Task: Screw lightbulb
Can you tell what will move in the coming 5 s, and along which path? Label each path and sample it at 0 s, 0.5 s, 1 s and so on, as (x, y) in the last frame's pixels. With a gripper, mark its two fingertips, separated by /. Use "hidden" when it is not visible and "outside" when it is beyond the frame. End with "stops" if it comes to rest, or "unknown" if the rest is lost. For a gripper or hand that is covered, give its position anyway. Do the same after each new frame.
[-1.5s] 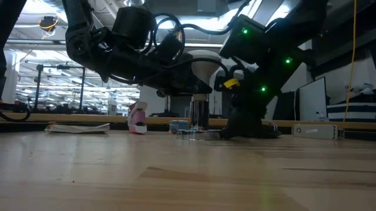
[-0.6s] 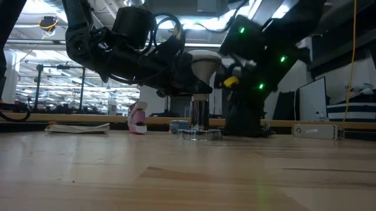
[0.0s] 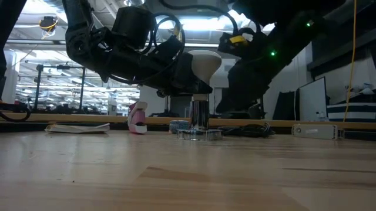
bundled black power cord: (247, 130) (247, 130) (247, 130) (247, 130) (245, 130) (243, 130) (242, 130) (231, 130) (196, 128) (193, 128) (190, 128)
blue patterned tape roll: (179, 127) (179, 127) (179, 127) (179, 127) (179, 127) (179, 127) (179, 127) (179, 127) (154, 126) stops
robot's right gripper: (217, 103)/(220, 101) (218, 121)/(223, 119) (218, 120)/(223, 119) (217, 128)/(223, 126) (221, 130)/(227, 129) (215, 110)/(221, 111) (215, 123)/(220, 122) (218, 125)/(223, 122) (219, 121)/(224, 118) (231, 106)/(234, 103) (240, 106)/(242, 105)

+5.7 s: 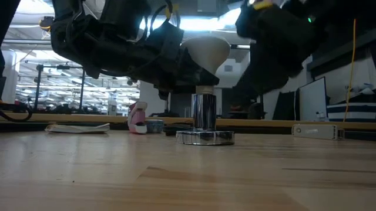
bundled black power cord: (187, 129) (187, 129) (174, 128) (154, 128) (154, 128) (154, 128) (155, 128) (155, 128) (155, 128) (155, 128) (151, 128)
robot's right gripper: (231, 91)/(233, 94) (230, 126)/(235, 125) (222, 126)/(227, 124) (231, 120)/(235, 117) (232, 87)/(235, 88) (229, 109)/(234, 110) (229, 121)/(233, 121) (226, 120)/(230, 118) (233, 89)/(234, 91) (239, 127)/(240, 125) (230, 131)/(234, 128)

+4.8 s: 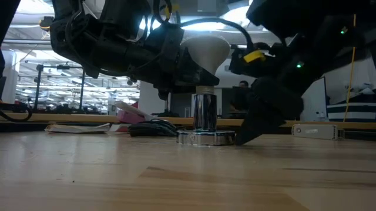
bundled black power cord: (155, 128) (144, 128) (143, 128) (143, 128) (143, 128) (140, 128) (137, 128) (92, 137) (77, 141) stops
robot's right gripper: (233, 133)/(236, 131) (227, 127)/(231, 125) (229, 122)/(232, 119) (235, 89)/(238, 90) (232, 131)/(235, 129) (223, 132)/(228, 130) (223, 130)/(227, 127) (223, 128)/(226, 123) (226, 105)/(229, 104) (237, 120)/(240, 118) (229, 124)/(233, 121)

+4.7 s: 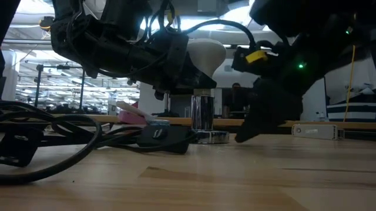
bundled black power cord: (79, 141) (79, 141) (89, 141) (112, 143) (211, 146) (257, 143) (258, 142) (278, 132) (285, 128) (279, 129) (274, 130)
robot's right gripper: (236, 130)/(238, 127) (229, 124)/(233, 121) (228, 125)/(232, 122) (227, 130)/(231, 127) (219, 125)/(223, 122) (224, 103)/(227, 102) (223, 101)/(229, 107) (213, 124)/(220, 131) (227, 139)/(234, 141) (227, 140)/(233, 139) (228, 132)/(233, 129)

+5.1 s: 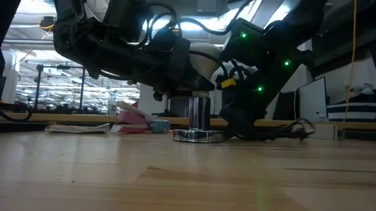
bundled black power cord: (273, 131) (258, 130) (253, 131) (253, 131) (253, 131) (253, 131) (249, 131) (237, 130) (220, 130) stops
robot's right gripper: (228, 130)/(232, 126) (223, 102)/(227, 99) (222, 81)/(224, 81) (228, 114)/(230, 113) (223, 131)/(228, 129) (223, 130)/(228, 129) (227, 130)/(233, 128) (225, 128)/(231, 125) (225, 119)/(229, 116) (228, 83)/(232, 83) (233, 115)/(236, 113)

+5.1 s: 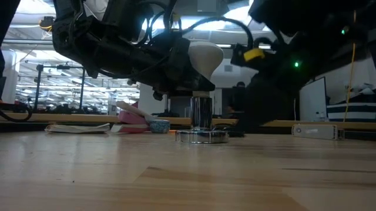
bundled black power cord: (220, 130) (215, 129) (210, 129) (205, 129) (202, 128) (201, 128) (198, 128) (183, 128) (169, 128) (161, 127) (161, 128)
robot's right gripper: (233, 123)/(236, 120) (228, 125)/(232, 122) (226, 126)/(230, 122) (224, 121)/(228, 117) (223, 100)/(227, 97) (230, 107)/(233, 106) (223, 132)/(228, 130) (221, 132)/(226, 129) (222, 129)/(226, 124) (223, 121)/(226, 116) (231, 88)/(234, 86)

